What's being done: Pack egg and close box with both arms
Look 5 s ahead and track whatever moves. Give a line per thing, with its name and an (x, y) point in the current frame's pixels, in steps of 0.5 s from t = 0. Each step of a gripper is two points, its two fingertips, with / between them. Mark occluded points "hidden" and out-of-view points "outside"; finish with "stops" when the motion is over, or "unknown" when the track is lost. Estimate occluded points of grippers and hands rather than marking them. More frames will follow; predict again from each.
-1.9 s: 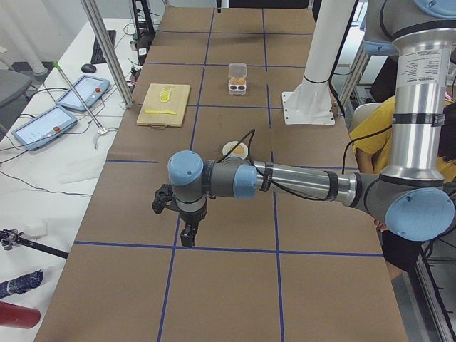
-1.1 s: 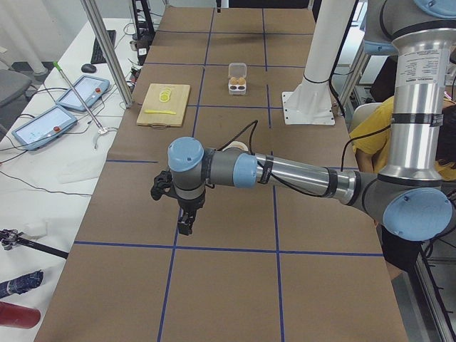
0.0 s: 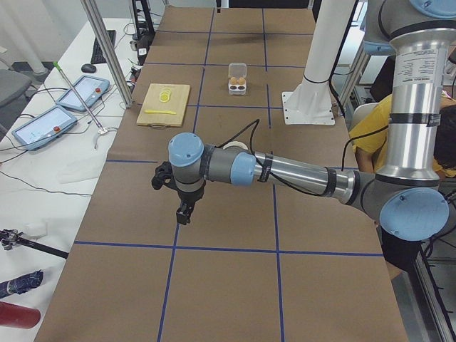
robot's left gripper: (188, 221)/(199, 199) (196, 198)/(207, 178) (216, 167)/(221, 149) (227, 158)/(232, 142) (233, 154)/(236, 142) (235, 153)/(237, 141) (235, 154)/(237, 144) stops

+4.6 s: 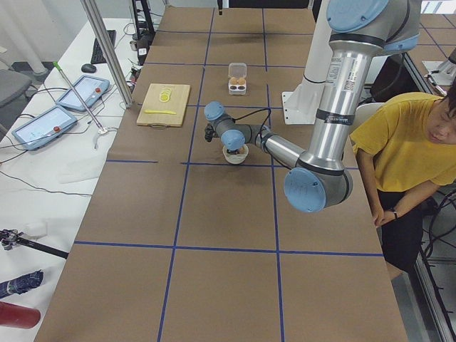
robot's left gripper: (238, 153)/(239, 144) (237, 154)/(238, 146) (236, 154)/(238, 147) (227, 145)/(229, 137) (221, 124)/(223, 116) (225, 100)/(229, 94) (233, 86)/(238, 80) (236, 84)/(240, 79) stops

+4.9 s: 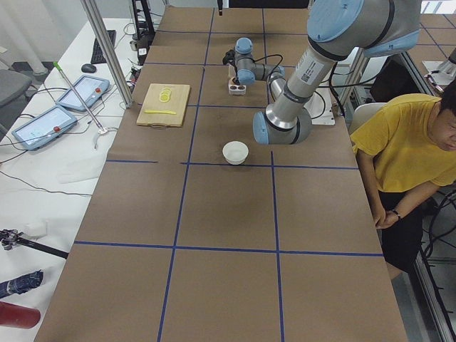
robot's left gripper: (238, 84)/(243, 79) (237, 86)/(244, 76) (235, 87)/(244, 76) (227, 94)/(235, 83) (205, 116)/(212, 104) (181, 159)/(193, 145) (167, 219)/(183, 201) (187, 246)/(200, 224) (190, 241)/(200, 217) (197, 248)/(203, 223) (195, 251)/(201, 226)

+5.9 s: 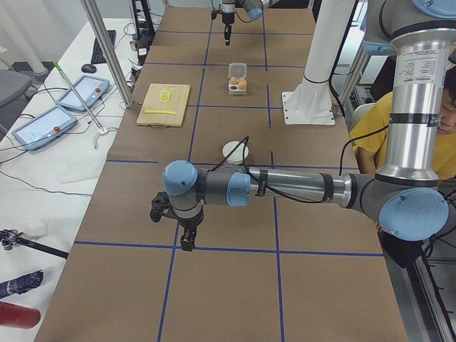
robot's left gripper: (192, 246)/(199, 221) (191, 245)/(198, 220) (190, 242)/(197, 217) (187, 238)/(195, 214) (185, 236)/(193, 212) stops
robot's right gripper: (228, 46)/(228, 44) (232, 65)/(232, 65) (236, 72)/(236, 72) (225, 47)/(225, 47) (220, 25)/(221, 23) (223, 11)/(223, 5) stops

